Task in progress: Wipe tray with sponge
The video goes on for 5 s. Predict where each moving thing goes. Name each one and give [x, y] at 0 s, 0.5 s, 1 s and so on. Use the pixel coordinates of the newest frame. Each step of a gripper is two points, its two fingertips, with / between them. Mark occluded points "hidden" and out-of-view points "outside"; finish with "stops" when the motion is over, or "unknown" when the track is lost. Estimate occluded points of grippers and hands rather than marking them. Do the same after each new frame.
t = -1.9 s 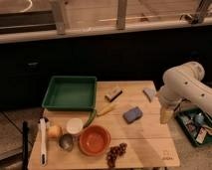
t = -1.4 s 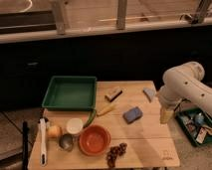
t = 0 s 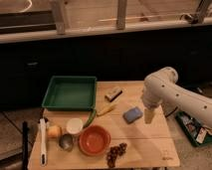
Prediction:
blue sponge: [133, 115] [133, 115] [133, 115] [133, 115] [133, 115] [133, 115] [133, 116] [133, 116] [133, 112] [127, 107] [122, 104]
robot's right gripper: [147, 122]/[141, 100] [142, 123]/[137, 102] [139, 125]/[133, 105] [137, 127]/[132, 107] [136, 128]/[131, 109] [134, 127]/[130, 111] [133, 126]/[130, 113] [132, 122]/[130, 114] [130, 114]/[130, 112] [124, 110]/[123, 106] [119, 106]/[118, 103]

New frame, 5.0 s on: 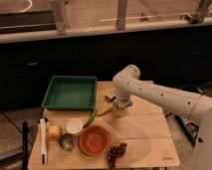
blue sponge: [122, 104] [116, 99] [110, 95] [106, 92] [102, 89] [98, 87] [93, 87] [89, 86] [85, 86] [84, 87] [83, 88]
robot's right gripper: [119, 106]/[118, 103] [114, 102]/[113, 99] [107, 98]/[106, 96] [103, 95]/[103, 93] [99, 92]/[98, 90] [95, 91]/[94, 89] [91, 91]/[90, 89] [88, 90]/[87, 88] [84, 90]/[83, 88] [83, 90]/[81, 89] [82, 91]/[81, 90]

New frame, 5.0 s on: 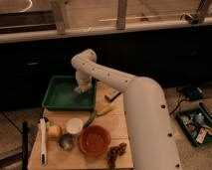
blue sponge: [83, 88] [83, 89] [83, 90] [82, 91] [82, 92] stops
robot's right gripper: [82, 91]/[81, 90] [82, 93]/[81, 91] [82, 93]/[81, 92] [83, 95]/[80, 92] [84, 97]/[78, 92] [85, 97]/[78, 92] [84, 97]/[79, 93] [84, 98]/[79, 94] [84, 97]/[80, 94] stops

